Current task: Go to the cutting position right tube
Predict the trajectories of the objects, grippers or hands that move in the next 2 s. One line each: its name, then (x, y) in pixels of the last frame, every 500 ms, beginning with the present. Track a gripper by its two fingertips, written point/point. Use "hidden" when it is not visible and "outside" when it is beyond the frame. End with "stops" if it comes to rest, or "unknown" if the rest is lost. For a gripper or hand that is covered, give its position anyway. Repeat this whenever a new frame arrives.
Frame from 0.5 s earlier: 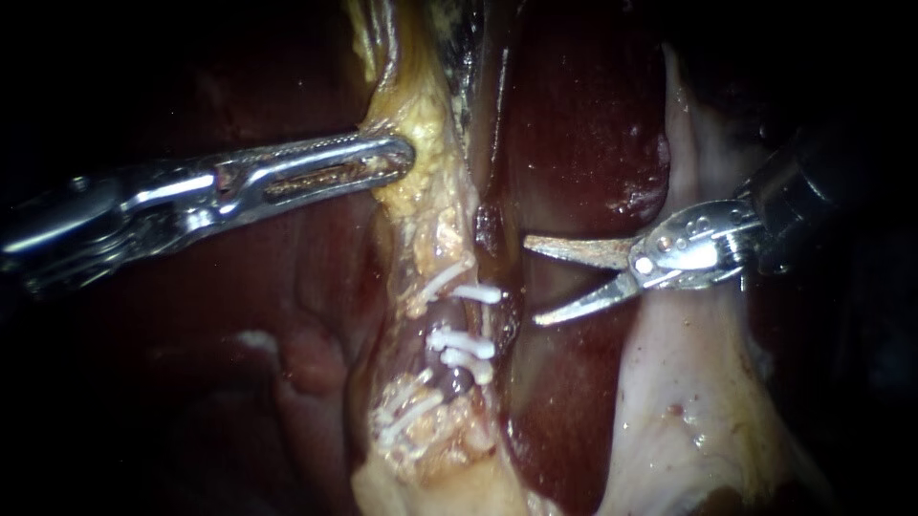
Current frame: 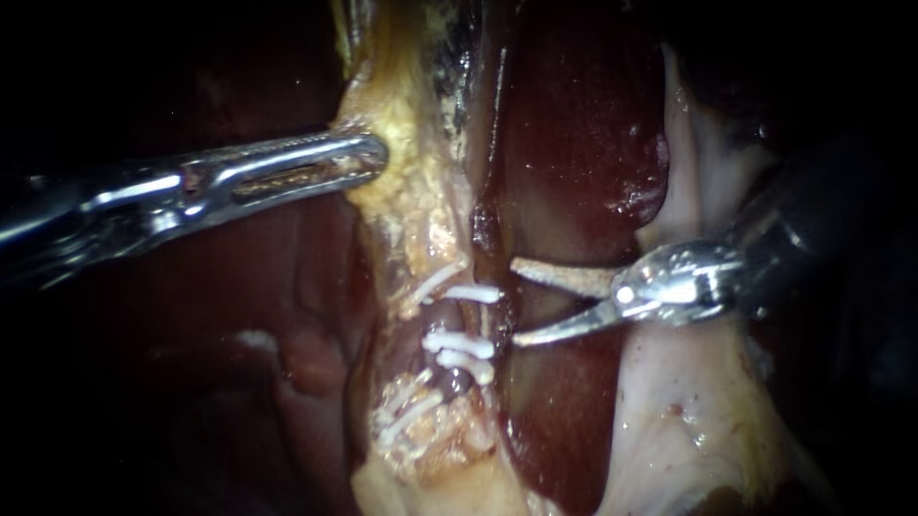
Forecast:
yellowish gallbladder tissue: (413, 126) (367, 129) stops
left gripper: (387, 153)/(383, 159) (277, 132)/(273, 139) stops
right gripper: (512, 264)/(514, 340) (469, 324)/(472, 381) (427, 307)/(425, 364) (405, 315)/(407, 369) (383, 324)/(389, 375)

